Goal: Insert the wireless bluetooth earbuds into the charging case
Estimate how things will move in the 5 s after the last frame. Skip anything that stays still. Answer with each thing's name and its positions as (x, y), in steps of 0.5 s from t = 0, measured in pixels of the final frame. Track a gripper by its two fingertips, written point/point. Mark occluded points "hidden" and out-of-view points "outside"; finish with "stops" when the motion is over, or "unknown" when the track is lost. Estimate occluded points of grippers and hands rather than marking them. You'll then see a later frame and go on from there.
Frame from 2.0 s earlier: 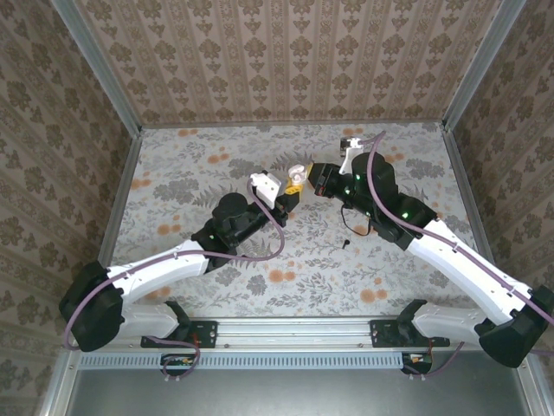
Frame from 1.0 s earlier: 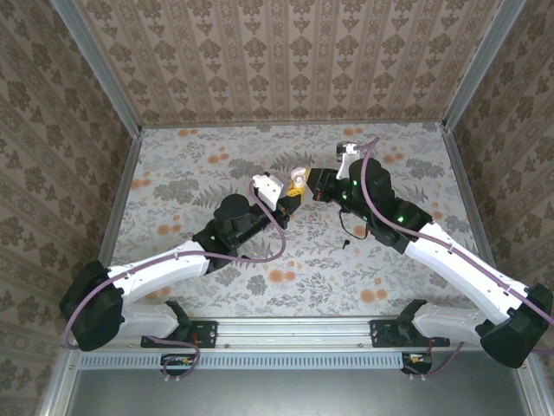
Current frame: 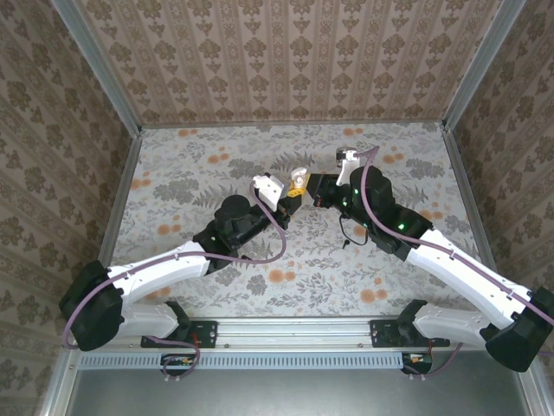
white earbud charging case: (299, 177) (298, 176) (297, 175) (297, 175) (296, 180) (294, 185) (295, 190) (296, 192) (295, 191) (299, 197) (305, 202)
robot's left gripper: (299, 185)/(302, 187) (299, 186)/(302, 188) (298, 184)/(302, 186) (296, 182)/(299, 185) (297, 188)/(300, 191) (292, 195)/(294, 198) (295, 199)/(297, 202) (295, 200)/(297, 203) (294, 199)/(296, 202) (295, 200)/(296, 204) (302, 208)/(303, 212)
robot's right gripper: (307, 177)/(310, 177) (306, 180)/(310, 180) (297, 187)/(309, 186) (315, 169)/(327, 166) (309, 186)/(317, 184) (302, 202)/(310, 201) (297, 199)/(305, 198) (308, 194)/(314, 193) (310, 193)/(315, 192) (314, 177)/(322, 178) (305, 182)/(310, 185)

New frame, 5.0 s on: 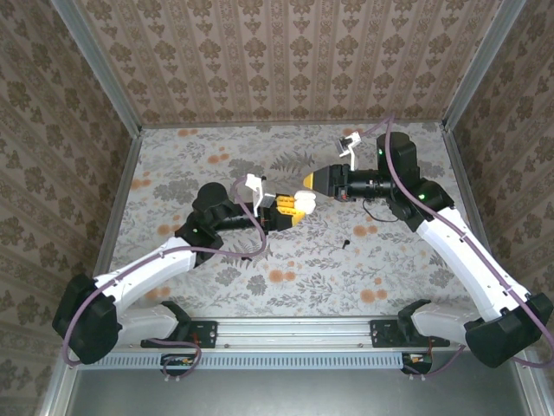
white earbud charging case: (305, 202) (305, 202) (304, 204) (304, 209) (285, 185) (235, 186) hidden hidden (227, 218) stops
robot's left gripper: (302, 208)/(303, 212) (302, 207)/(303, 210) (301, 206)/(302, 210) (301, 210)/(302, 213) (281, 189)/(283, 192) (234, 193)/(237, 193) (233, 211)/(235, 210) (229, 217)/(234, 215) (210, 215)/(224, 212) (221, 195)/(235, 193) (251, 185)/(262, 183)
robot's right gripper: (305, 182)/(310, 185) (303, 186)/(307, 188) (302, 191)/(306, 192) (303, 198)/(307, 197) (322, 200)/(334, 198) (324, 207)/(338, 206) (321, 206)/(337, 207) (319, 206)/(334, 209) (313, 207)/(327, 211) (294, 211)/(309, 214) (291, 220)/(307, 222)

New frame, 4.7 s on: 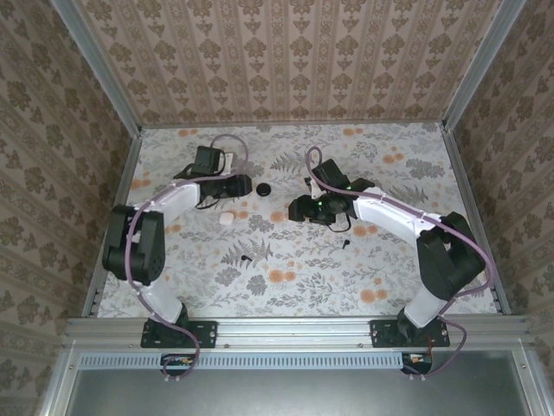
round black earbud charging case: (263, 189) (268, 190) (273, 190) (275, 191) (275, 191) (274, 194) (276, 203) (284, 206) (290, 193) (295, 182) (296, 180)
robot's left gripper: (235, 188)/(249, 187) (257, 187)/(267, 185) (266, 193)/(275, 192) (247, 184)/(258, 183) (228, 187)/(239, 185) (227, 190)/(238, 187) (223, 196)/(234, 194) (227, 196)/(238, 195) (262, 191)/(275, 194) (278, 181)/(290, 185) (288, 181)/(297, 184)
robot's right gripper: (292, 216)/(307, 219) (292, 220)/(307, 223) (295, 224)/(311, 227) (283, 195)/(300, 193) (266, 184)/(281, 177) (261, 199)/(275, 190) (267, 204)/(277, 198) (281, 212)/(293, 210) (287, 182)/(298, 187) (290, 175)/(300, 182) (292, 174)/(301, 180)

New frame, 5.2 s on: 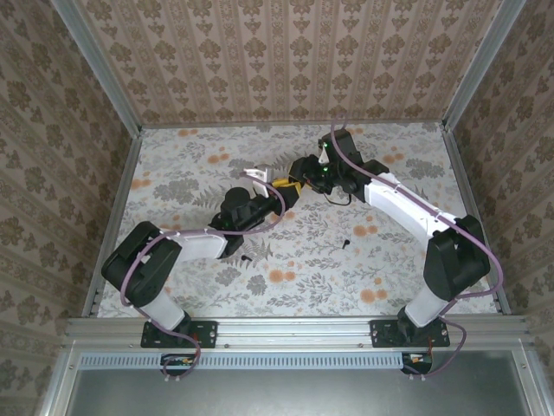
round black earbud charging case: (297, 179) (300, 178) (290, 167) (292, 170) (295, 174) (297, 177) (299, 186) (297, 188) (296, 188) (297, 191) (297, 199)
robot's left gripper: (291, 182)/(299, 185) (296, 180)/(298, 181) (287, 171)/(288, 173) (291, 173)/(292, 176) (293, 175)/(293, 178) (294, 179)/(294, 183) (287, 183)/(291, 199) (293, 183)/(296, 196) (298, 190)/(298, 193) (298, 195)/(298, 198) (302, 205)/(303, 208)
robot's right gripper: (292, 173)/(301, 180) (292, 170)/(304, 177) (306, 148)/(315, 151) (301, 162)/(305, 162) (298, 171)/(299, 170) (300, 175)/(301, 174) (304, 183)/(306, 181) (298, 187)/(300, 185) (299, 187)/(300, 184) (299, 190)/(302, 186) (304, 188)/(309, 185)

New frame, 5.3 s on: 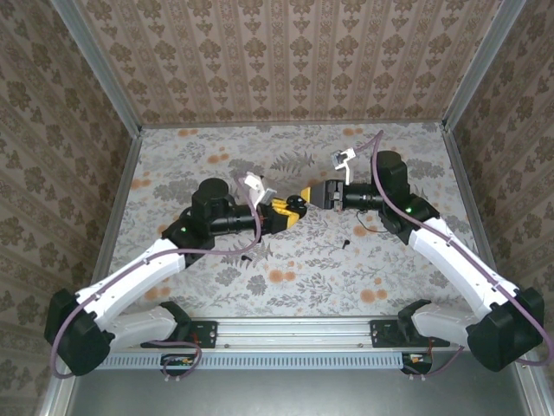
round black earbud charging case: (295, 207) (276, 224) (279, 230) (280, 223) (277, 211) (275, 203) (275, 204) (276, 205) (277, 208) (271, 211) (250, 217)
robot's left gripper: (295, 212)/(297, 215) (274, 225)/(276, 229) (279, 231)/(279, 234) (283, 224)/(284, 228) (269, 207)/(276, 222) (273, 205)/(276, 216) (273, 203)/(275, 209) (275, 204)/(276, 208) (276, 210)/(277, 214) (268, 211)/(270, 214) (249, 215)/(251, 218)
robot's right gripper: (303, 193)/(309, 193) (308, 205)/(314, 205) (287, 225)/(291, 217) (284, 223)/(284, 220) (280, 211)/(281, 208) (277, 203)/(278, 201) (277, 205)/(278, 203) (278, 205)/(279, 202) (277, 197)/(281, 195) (276, 196)/(280, 195) (280, 192)/(286, 192)

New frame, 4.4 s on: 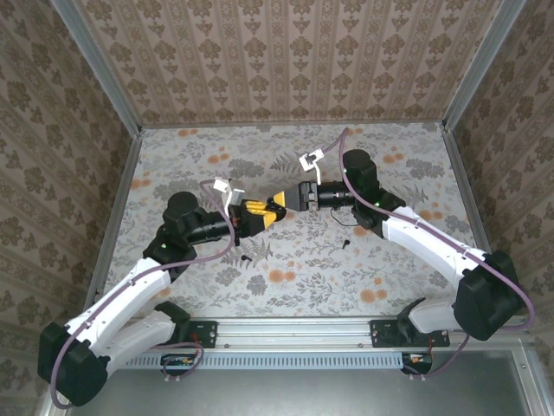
round black earbud charging case: (275, 210) (254, 216) (231, 223) (215, 231) (213, 236) (225, 235) (247, 230) (247, 229) (246, 228) (245, 229) (240, 230)
robot's left gripper: (272, 211)/(273, 214) (255, 213)/(257, 216) (228, 227)/(231, 229) (209, 234)/(213, 237) (206, 238)/(211, 241) (220, 234)/(224, 238) (244, 230)/(246, 233) (244, 230)/(245, 233) (243, 230)/(245, 233) (241, 230)/(243, 234) (238, 229)/(240, 232)
robot's right gripper: (276, 197)/(279, 196) (278, 193)/(283, 192) (261, 223)/(270, 222) (242, 255)/(250, 248) (240, 261)/(246, 252) (262, 219)/(271, 215) (254, 223)/(259, 212) (248, 224)/(253, 214) (246, 217)/(253, 211) stops

